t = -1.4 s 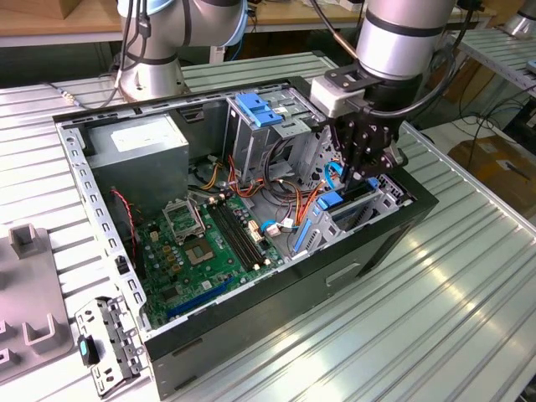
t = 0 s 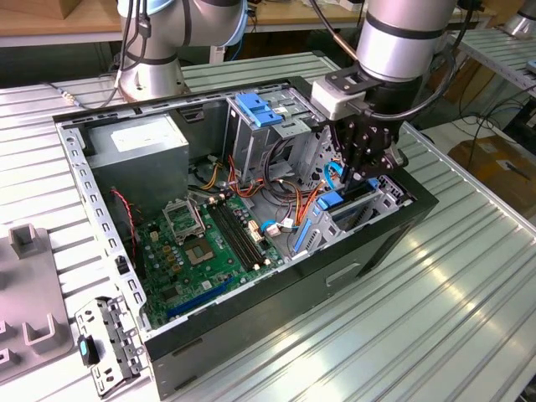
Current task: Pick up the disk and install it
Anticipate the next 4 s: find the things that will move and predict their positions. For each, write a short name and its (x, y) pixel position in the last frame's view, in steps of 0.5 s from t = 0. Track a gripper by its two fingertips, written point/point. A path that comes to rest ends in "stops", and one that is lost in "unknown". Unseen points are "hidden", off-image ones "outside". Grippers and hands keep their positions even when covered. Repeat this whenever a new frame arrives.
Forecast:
gripper: (349, 180)/(352, 183) (350, 182)/(353, 185) (350, 184)/(352, 187) (350, 184)/(352, 187) (349, 183)/(354, 188) (351, 177)/(357, 183) (355, 172)/(360, 178) stops

